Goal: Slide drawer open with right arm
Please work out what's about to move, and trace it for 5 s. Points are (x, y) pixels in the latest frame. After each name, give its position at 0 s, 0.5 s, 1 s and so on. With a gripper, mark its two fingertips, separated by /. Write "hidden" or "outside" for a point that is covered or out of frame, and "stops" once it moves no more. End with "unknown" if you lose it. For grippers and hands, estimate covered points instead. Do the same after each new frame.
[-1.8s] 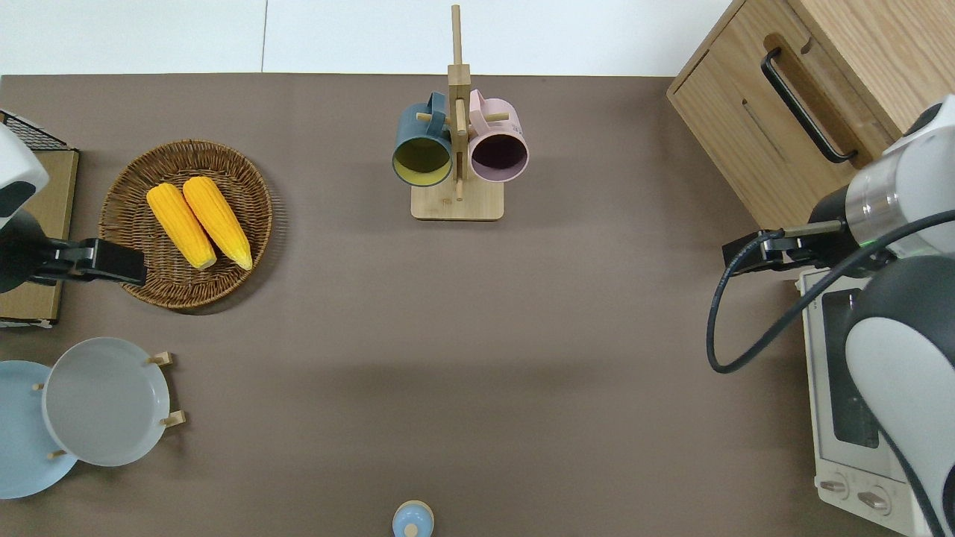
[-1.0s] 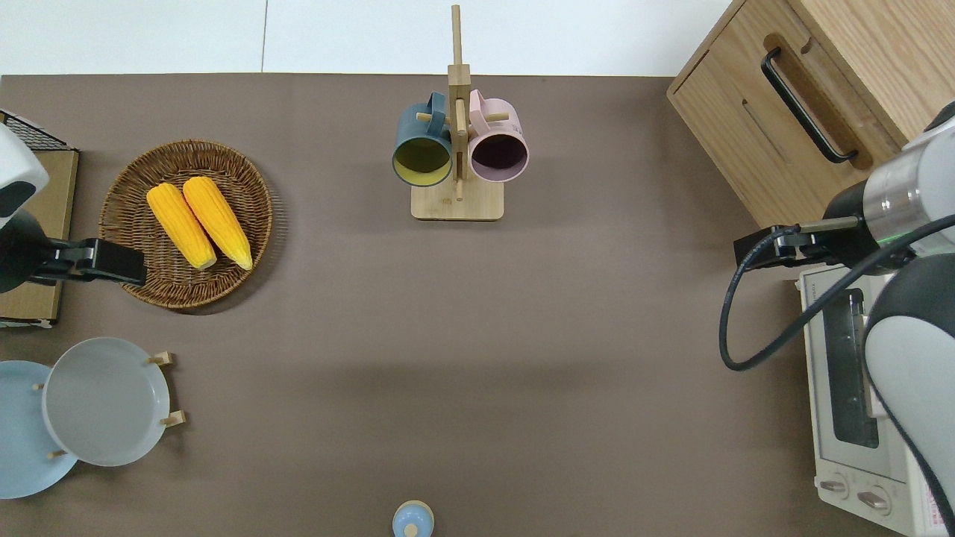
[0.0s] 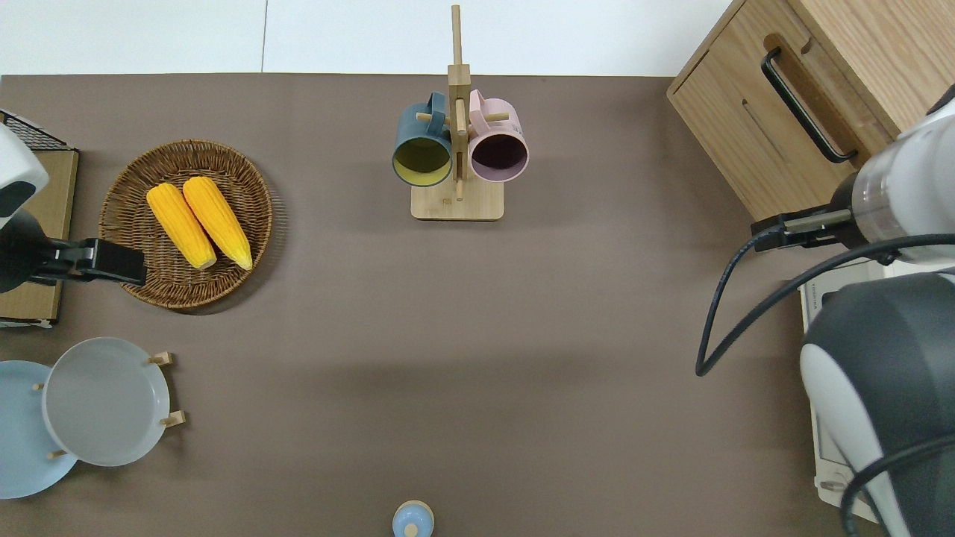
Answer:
wooden drawer with black handle: (913, 45) (913, 45) (913, 45) (913, 45) (913, 45) (913, 45) (913, 45) (913, 45) (912, 45) (852, 80) (791, 117)
right gripper: (752, 227)/(755, 243) (784, 180)/(787, 195) (815, 134)/(820, 146) (812, 116)/(811, 125) (812, 108)/(804, 117) (830, 88)/(812, 105) (830, 79)/(814, 98) (817, 87)/(809, 98) (812, 91)/(806, 98) (750, 126)/(745, 133) (687, 163)/(683, 169)

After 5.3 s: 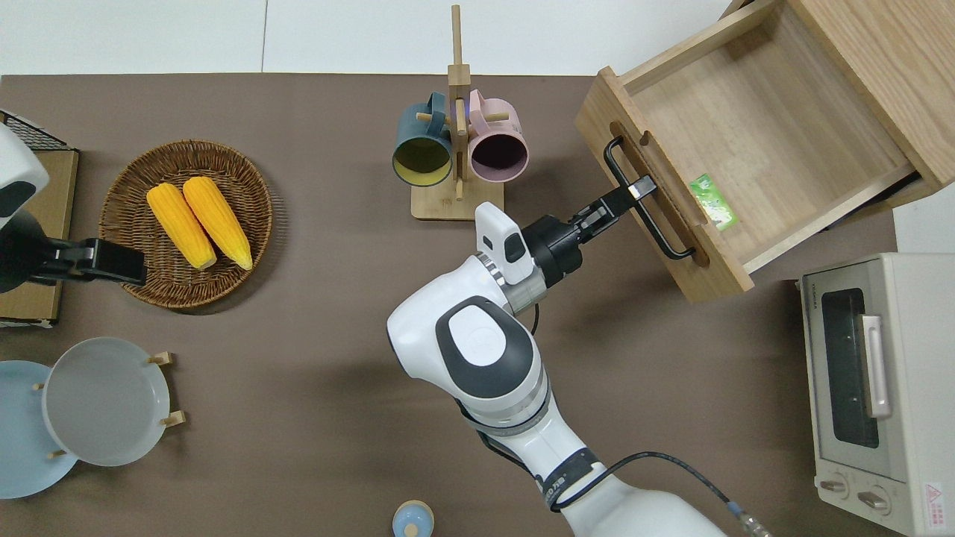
right gripper: (652, 183)/(648, 189) (638, 192)/(634, 198) (631, 193)/(626, 200) (622, 194)/(615, 204) (607, 208)/(599, 218) (606, 248)/(601, 259) (680, 275)/(680, 290) (731, 267)/(731, 284) (720, 239)/(720, 257) (767, 223)/(768, 239) (783, 219)/(784, 236)

